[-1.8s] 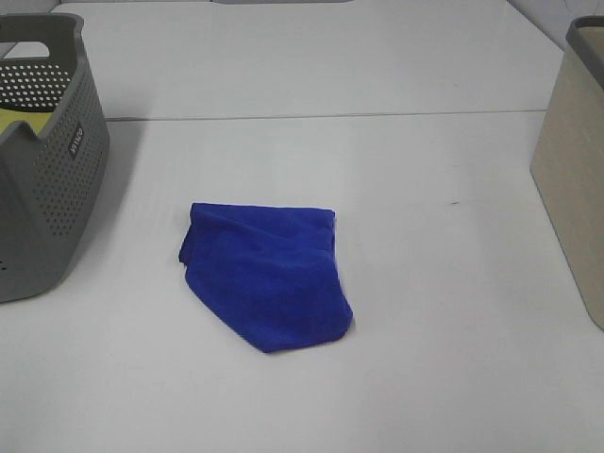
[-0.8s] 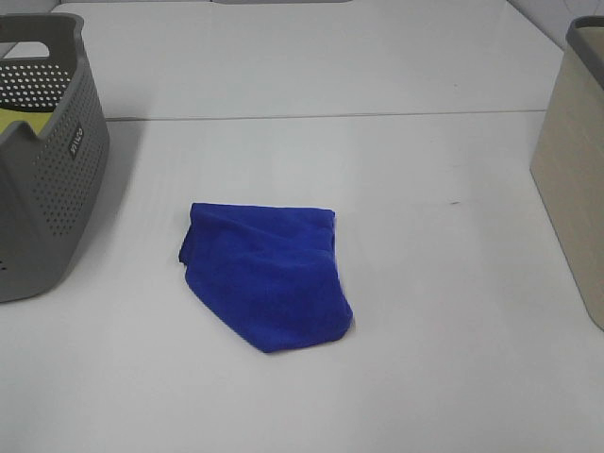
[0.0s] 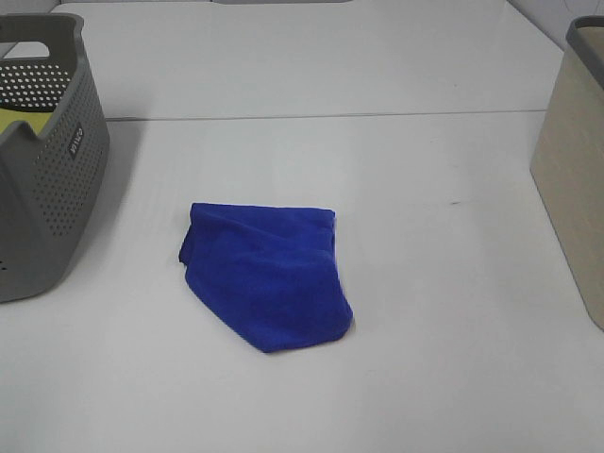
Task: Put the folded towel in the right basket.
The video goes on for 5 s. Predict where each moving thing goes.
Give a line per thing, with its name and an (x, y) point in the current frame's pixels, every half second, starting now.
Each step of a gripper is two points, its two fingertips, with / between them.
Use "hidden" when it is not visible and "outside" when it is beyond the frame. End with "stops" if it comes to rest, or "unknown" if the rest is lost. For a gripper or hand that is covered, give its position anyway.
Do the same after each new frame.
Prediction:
black robot gripper: outside outside outside outside outside outside outside (465, 21)/(544, 48) (365, 148)/(420, 182) (330, 223)/(383, 254) (328, 238)/(380, 268)

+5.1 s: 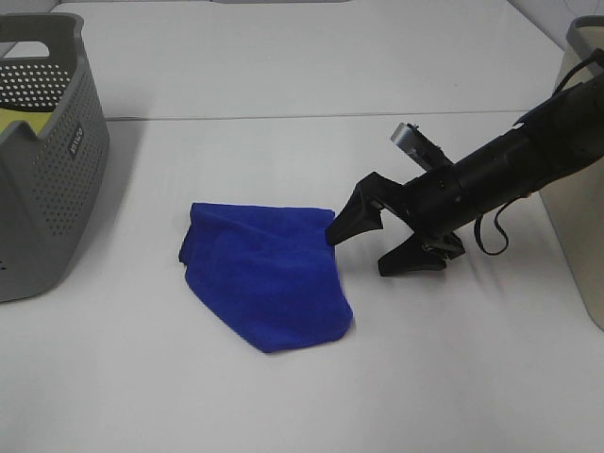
blue folded towel: (266, 271) (253, 274) (247, 276) (283, 239) (380, 130) (458, 42) hidden hidden hidden hidden hidden
black robot gripper: (327, 240)/(380, 270) (271, 277)/(322, 293) (249, 304)/(282, 309) (267, 311)/(275, 312) outside outside outside outside outside outside outside

